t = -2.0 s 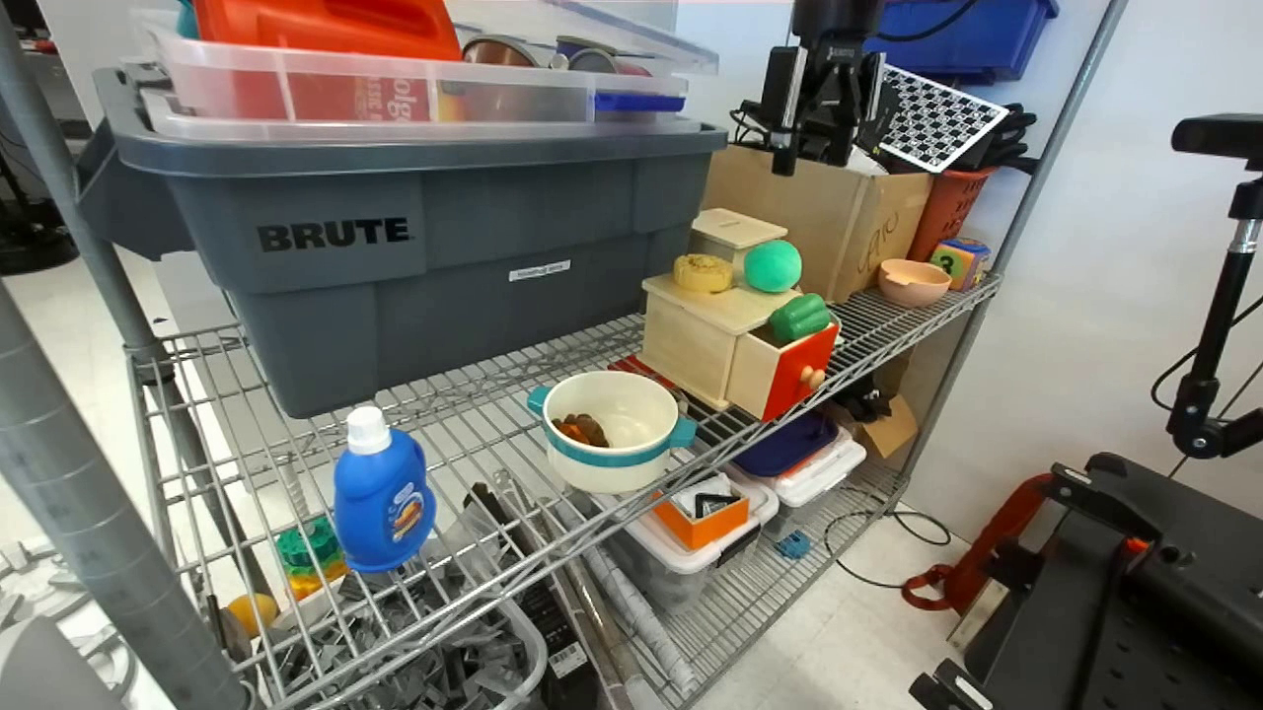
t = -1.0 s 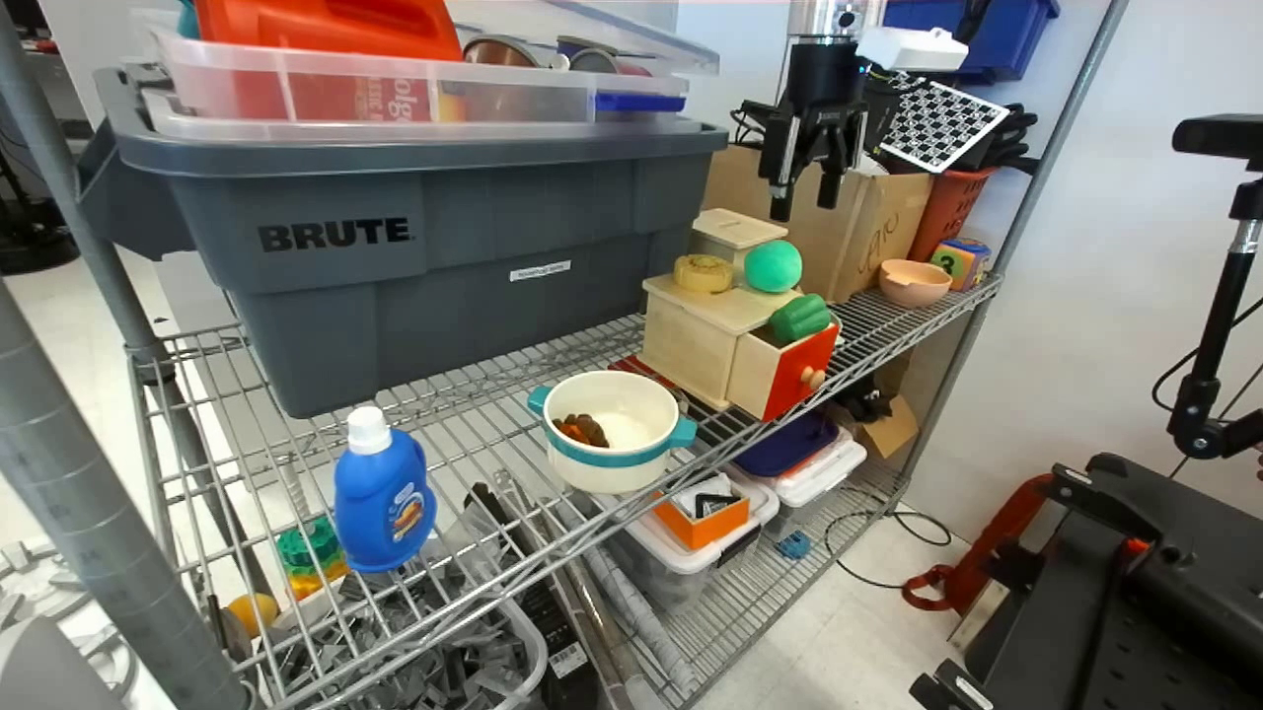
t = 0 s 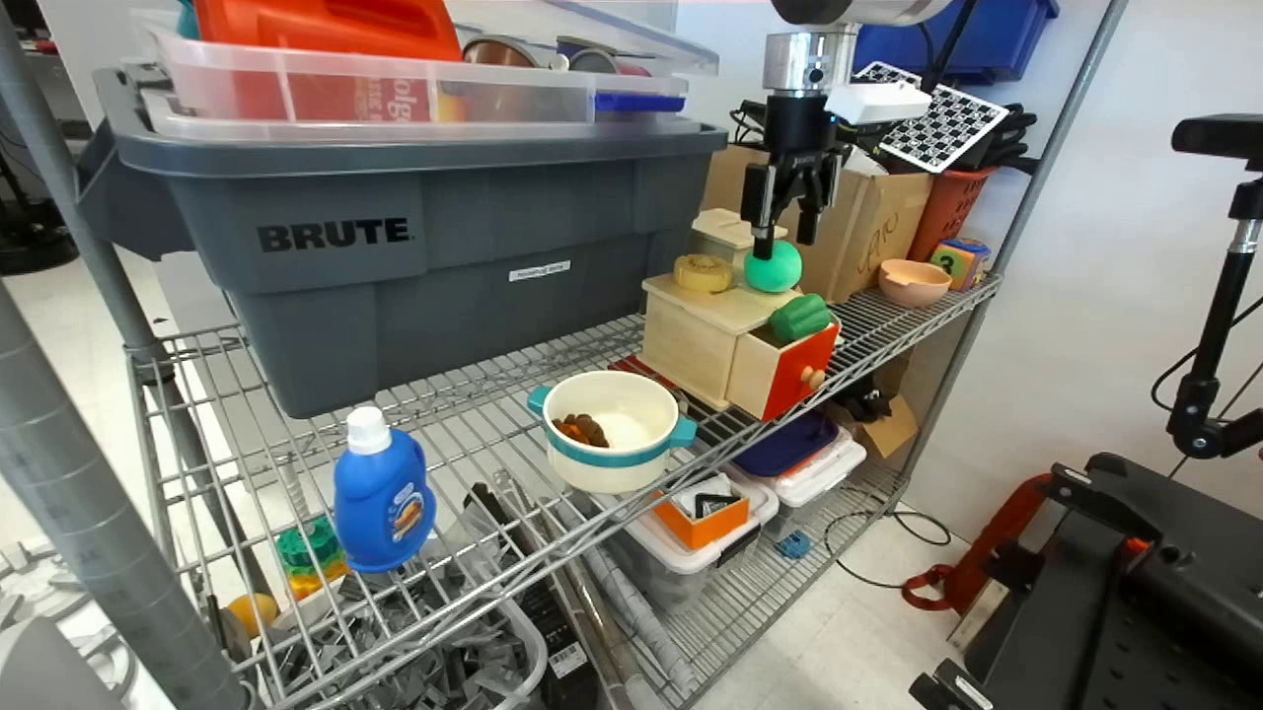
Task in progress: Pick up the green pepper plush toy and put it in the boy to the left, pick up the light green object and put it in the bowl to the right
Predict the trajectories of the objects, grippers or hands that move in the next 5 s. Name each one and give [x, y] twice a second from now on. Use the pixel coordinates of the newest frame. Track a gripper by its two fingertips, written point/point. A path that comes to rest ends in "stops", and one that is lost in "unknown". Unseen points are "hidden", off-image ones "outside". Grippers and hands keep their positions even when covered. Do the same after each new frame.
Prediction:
light green ball: [774, 266] [774, 265] [775, 265] [793, 263] [815, 262] [822, 264] [827, 269] [829, 275] [823, 280] [823, 280] [835, 296]
gripper: [803, 243]/[764, 257] [788, 258]/[770, 265] [779, 259]/[770, 262] [797, 258]/[789, 262] [827, 259]/[818, 262] [827, 261]/[819, 264] [845, 262]/[836, 265] [836, 272]/[827, 275] [822, 280]/[814, 283] [833, 275]/[825, 278] [842, 266]/[814, 275]

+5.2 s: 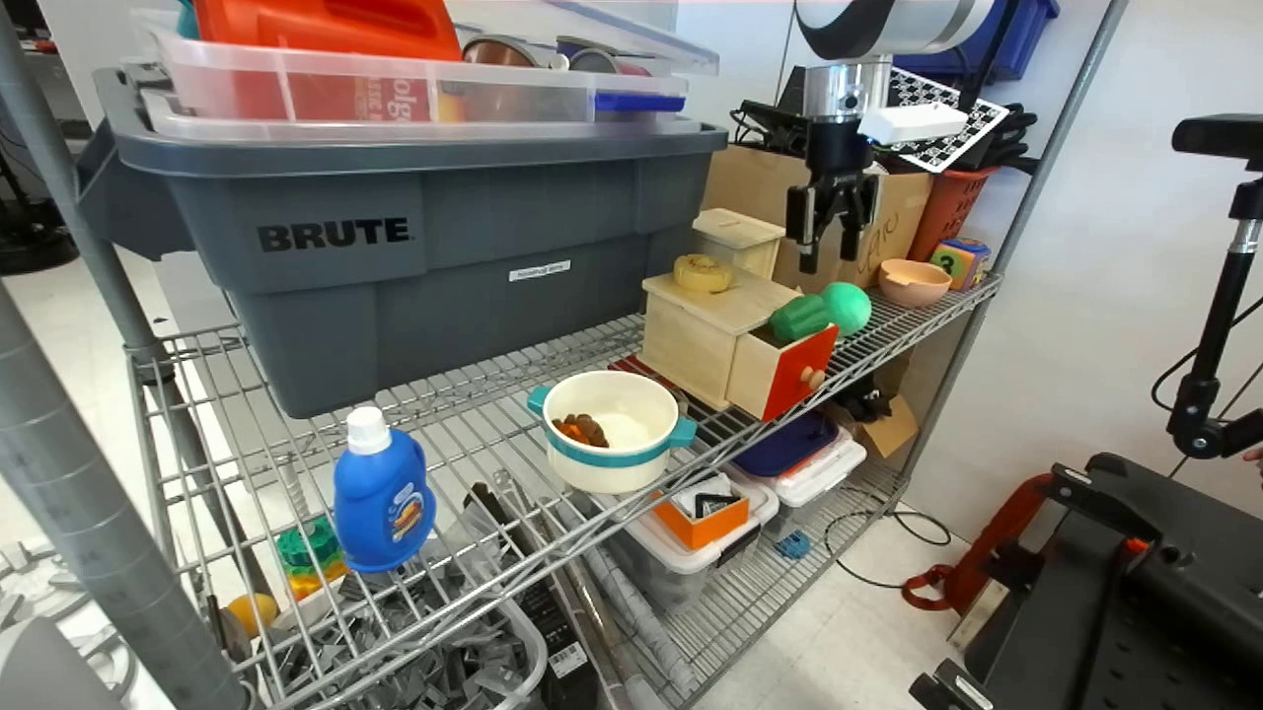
gripper: [846, 260]/[809, 272] [847, 253]/[804, 267] [840, 249]/[797, 263] [835, 248]/[792, 262] [806, 237]/[761, 256] [795, 253]/[750, 275] [782, 263]/[738, 289] [780, 267]/[735, 295] [765, 271]/[721, 301] [724, 283]/[678, 317] [728, 297]/[684, 334]

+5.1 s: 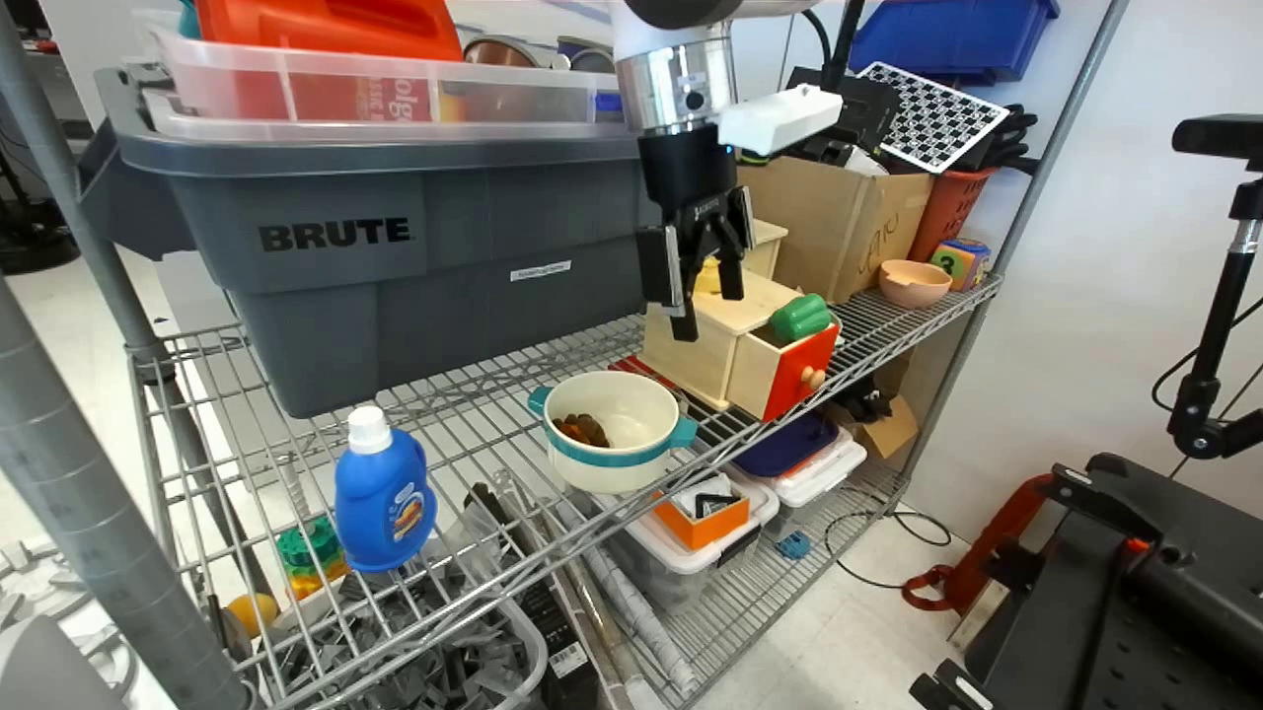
gripper: [731, 299]/[688, 336] [726, 296]/[692, 341] [692, 316]/[662, 362] [681, 339]/[651, 384] [698, 338]/[668, 383] [709, 353]/[681, 398] [706, 353]/[677, 398] [706, 353]/[677, 398] [706, 354]/[678, 400] [703, 355]/[675, 401] [698, 358]/[668, 404]

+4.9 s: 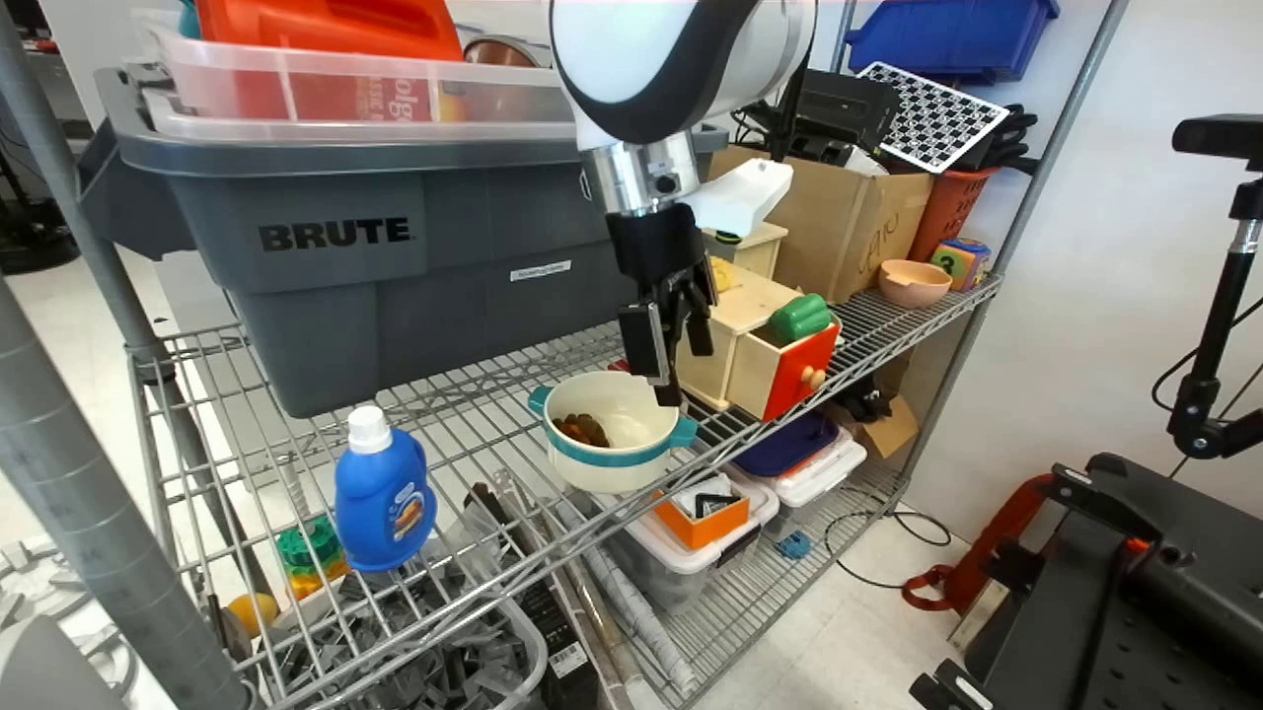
gripper: [701, 355]/[671, 401] [687, 379]/[658, 428] [682, 374]/[652, 423] [681, 375]/[652, 424] [690, 368]/[659, 416] [694, 372]/[662, 420] [702, 360]/[668, 408] [719, 337]/[684, 385] [732, 314]/[695, 361] [760, 299]/[720, 344] [772, 277]/[729, 317]

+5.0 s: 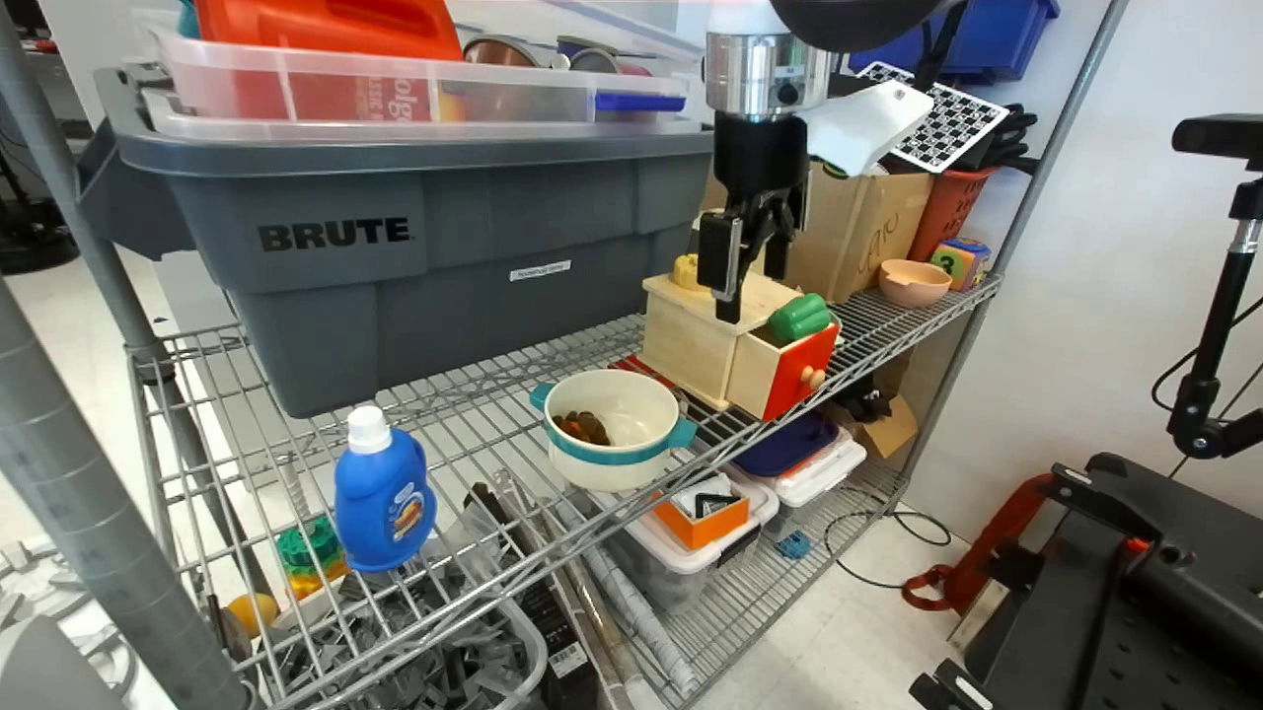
gripper: [772, 277]/[729, 317] [795, 284]/[752, 323] [834, 286]/[791, 321] [857, 268]/[813, 301] [846, 241]/[800, 272] [834, 240]/[787, 271] [833, 265]/[788, 298] [843, 263]/[797, 293] [833, 274]/[787, 303] [814, 292]/[768, 323] [796, 308]/[751, 341]

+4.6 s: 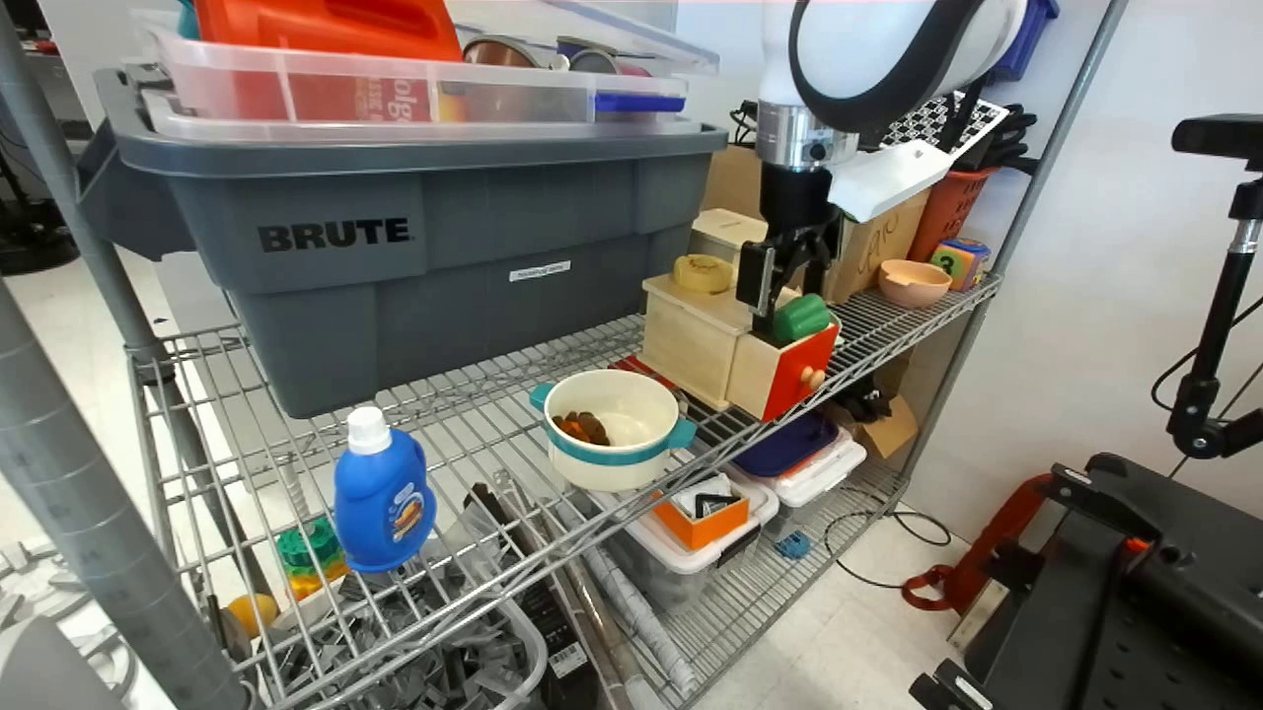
green pepper plush toy: [799, 319] [794, 323] [789, 323] [785, 323] [785, 324] [782, 325] [777, 325] stops
gripper: [809, 299]/[764, 330] [795, 308]/[750, 340] [794, 307]/[750, 339] [785, 312]/[753, 335] [786, 310]/[751, 335] [789, 301]/[745, 333] [786, 302]/[740, 336] [801, 289]/[754, 325] [815, 287]/[767, 323] [841, 273]/[791, 306] [831, 264]/[778, 292]

